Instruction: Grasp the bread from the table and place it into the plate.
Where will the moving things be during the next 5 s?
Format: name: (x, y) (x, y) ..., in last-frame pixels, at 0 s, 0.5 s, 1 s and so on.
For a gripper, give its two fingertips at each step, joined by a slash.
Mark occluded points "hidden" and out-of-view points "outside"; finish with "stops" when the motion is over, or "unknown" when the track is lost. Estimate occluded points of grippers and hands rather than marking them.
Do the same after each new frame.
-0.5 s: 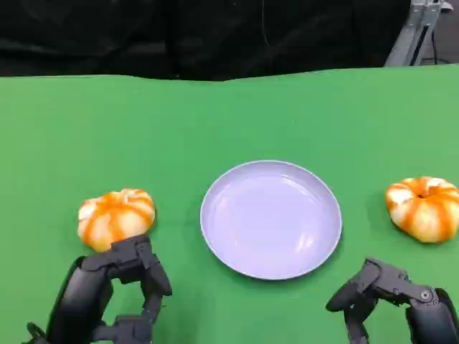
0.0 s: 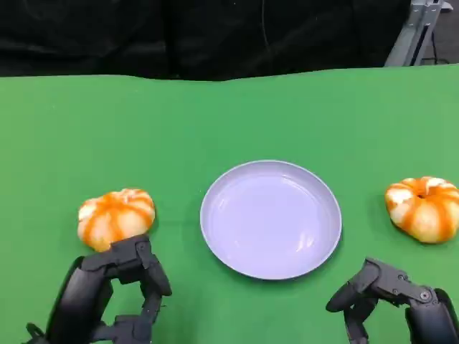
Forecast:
orange-striped round bread: (116, 219) (116, 219) (116, 219) (116, 219) (116, 219) (116, 219) (116, 219) (116, 219) (126, 204) (137, 190) (160, 184)
left robot gripper: (156, 287)/(169, 293) (162, 276)/(174, 264) (168, 266)/(178, 234) (158, 259)/(165, 185) (144, 252)/(155, 166) (139, 251)/(153, 170) (126, 242)/(143, 183) (126, 238)/(141, 188) (140, 226)/(152, 184) (154, 213)/(164, 180) (178, 210)/(188, 181)
right robot gripper: (349, 308)/(328, 308) (348, 308)/(327, 308) (347, 308)/(326, 308) (345, 307)/(323, 306) (342, 307)/(321, 306) stops

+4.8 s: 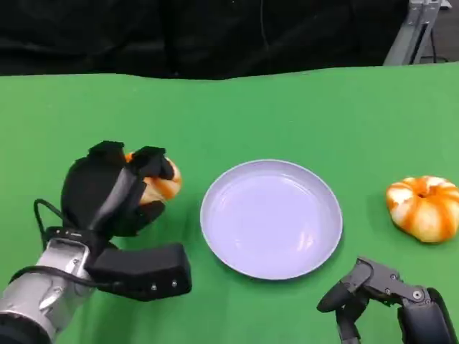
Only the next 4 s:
orange-striped round bread: (143, 181) (185, 189) (228, 197) (271, 206) (272, 217) (273, 226) stops
left robot gripper: (163, 206)/(171, 177) (201, 216)/(213, 187) (239, 227)/(255, 197) (277, 238)/(297, 206) (259, 239)/(293, 189) (239, 243)/(281, 183) (209, 258)/(244, 221) (178, 274)/(206, 259) (154, 287)/(176, 290)

